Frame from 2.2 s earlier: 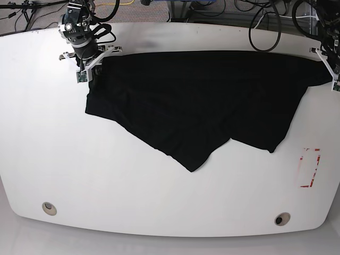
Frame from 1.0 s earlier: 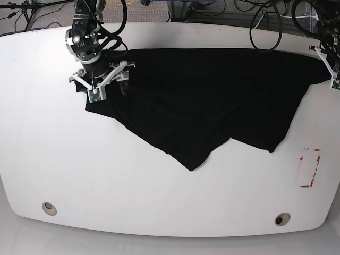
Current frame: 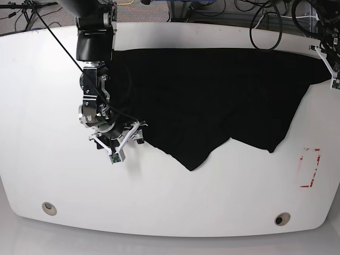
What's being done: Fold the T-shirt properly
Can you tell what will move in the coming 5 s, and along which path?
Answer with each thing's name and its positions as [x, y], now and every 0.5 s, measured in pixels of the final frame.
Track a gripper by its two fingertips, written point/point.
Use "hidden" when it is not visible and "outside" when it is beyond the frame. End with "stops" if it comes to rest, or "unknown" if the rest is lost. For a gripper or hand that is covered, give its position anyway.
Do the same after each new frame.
black printed T-shirt: [202, 96] [202, 96] [202, 96] [202, 96] [202, 96] [201, 95] [201, 99] [195, 112] [188, 151] [186, 197] [187, 224]
robot's left gripper: [335, 72]/[335, 72] [335, 73]/[335, 73] [335, 73]/[334, 73] [335, 73]/[335, 73] [335, 73]/[335, 73] [336, 79]/[335, 79] [335, 93]/[335, 93] [324, 123]/[324, 123] [327, 179]/[327, 179] outside outside
robot's right gripper: [140, 144]/[120, 148] [153, 138]/[134, 142] [165, 137]/[145, 142] [172, 133]/[153, 139] [161, 136]/[160, 137] [155, 137]/[154, 137] [134, 142]/[133, 143] [118, 163]/[117, 163] [94, 206]/[92, 207] [66, 251]/[65, 251] outside

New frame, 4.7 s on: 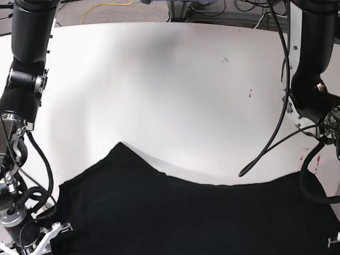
black printed T-shirt: [186, 214] [187, 231] [185, 206] [182, 173] [179, 138] [184, 112] [185, 103] [186, 95] [187, 91] stops
robot's left gripper: outside outside outside [324, 204]/[324, 204] [320, 127]/[320, 127] [320, 83]/[320, 82] [321, 73]/[320, 73] [322, 69]/[322, 69] [327, 69]/[313, 62] [331, 78]/[312, 70] [335, 93]/[315, 86]
robot's right gripper: outside outside outside [54, 182]/[52, 183] [73, 123]/[72, 124] [85, 86]/[84, 87] [88, 63]/[87, 63] [92, 49]/[91, 49] [98, 43]/[83, 47] [99, 49]/[84, 52] [99, 53]/[84, 56]

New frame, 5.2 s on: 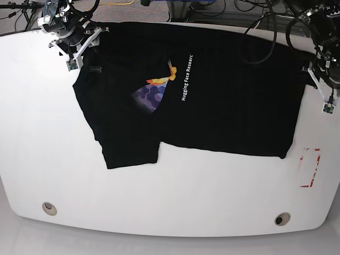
robot's left gripper: [339, 98]/[318, 92] outside/[328, 102] outside/[328, 109] [332, 126]/[311, 123] [326, 146]/[303, 144] [326, 143]/[304, 141] [328, 144]/[306, 141] [329, 138]/[310, 140] [308, 152]/[291, 155] [296, 154]/[280, 158] [283, 156]/[279, 156]
robot's right gripper: [99, 53]/[84, 56] [99, 56]/[84, 59] [94, 76]/[79, 79] [88, 117]/[73, 118] [87, 139]/[74, 138] [111, 135]/[98, 134] [117, 136]/[105, 135] [110, 134]/[109, 134] stops

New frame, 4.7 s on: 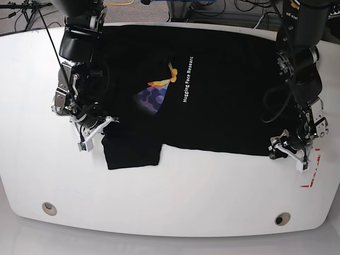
black printed T-shirt: [191, 92] [190, 91] [192, 87] [193, 83] [193, 73] [194, 65] [195, 63] [195, 63] [195, 63] [185, 81] [178, 90]
robot's left gripper: [290, 156]/[274, 160] [281, 155]/[280, 155] [290, 152]/[290, 151] [305, 128]/[305, 128] [311, 103]/[311, 103] [308, 75]/[307, 74] [319, 83]/[301, 76] [319, 91]/[301, 84] [305, 56]/[293, 51] [296, 81]/[285, 76] [287, 92]/[276, 86]
robot's right gripper: [109, 135]/[108, 134] [108, 137]/[107, 137] [103, 146]/[102, 146] [103, 126]/[102, 126] [105, 100]/[104, 100] [110, 79]/[102, 81] [122, 81]/[102, 86] [132, 92]/[115, 97] [126, 74]/[125, 74] [112, 92]/[111, 92] [102, 103]/[100, 103]

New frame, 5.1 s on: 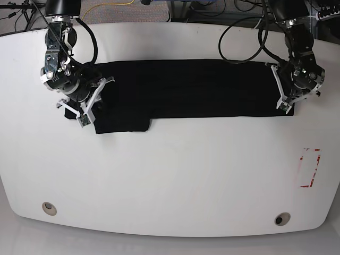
robot's left gripper: [289, 92]/[278, 86] [298, 102]/[281, 94] [300, 105]/[283, 97] [300, 106]/[283, 98] [300, 106]/[283, 98] [300, 106]/[283, 98] [300, 106]/[283, 98] [299, 106]/[282, 98] [310, 111]/[292, 107] [318, 111]/[298, 109] [316, 97]/[297, 98]
robot's right gripper: [104, 109]/[99, 111] [117, 127]/[93, 133] [114, 132]/[91, 134] [118, 129]/[111, 130] [118, 136]/[117, 137] [138, 117]/[137, 117] [144, 88]/[143, 89] [156, 65]/[143, 82] [126, 93]/[121, 97] [124, 91]/[122, 92] [125, 91]/[124, 92]

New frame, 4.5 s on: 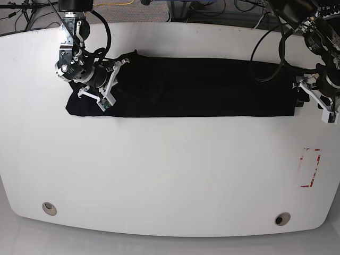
black printed T-shirt: [181, 87] [182, 87] [183, 87] [181, 87] [176, 89] [170, 91] [160, 91] [157, 90] stops
robot's left gripper: [318, 111]/[298, 109] [316, 97]/[297, 98] [303, 96]/[287, 98] [288, 98]/[283, 98] [292, 96]/[289, 96] [252, 107]/[249, 105] [218, 113]/[215, 111] [207, 114]/[202, 110] [181, 110]/[168, 96] [227, 123]/[212, 114] [236, 114]/[232, 113]

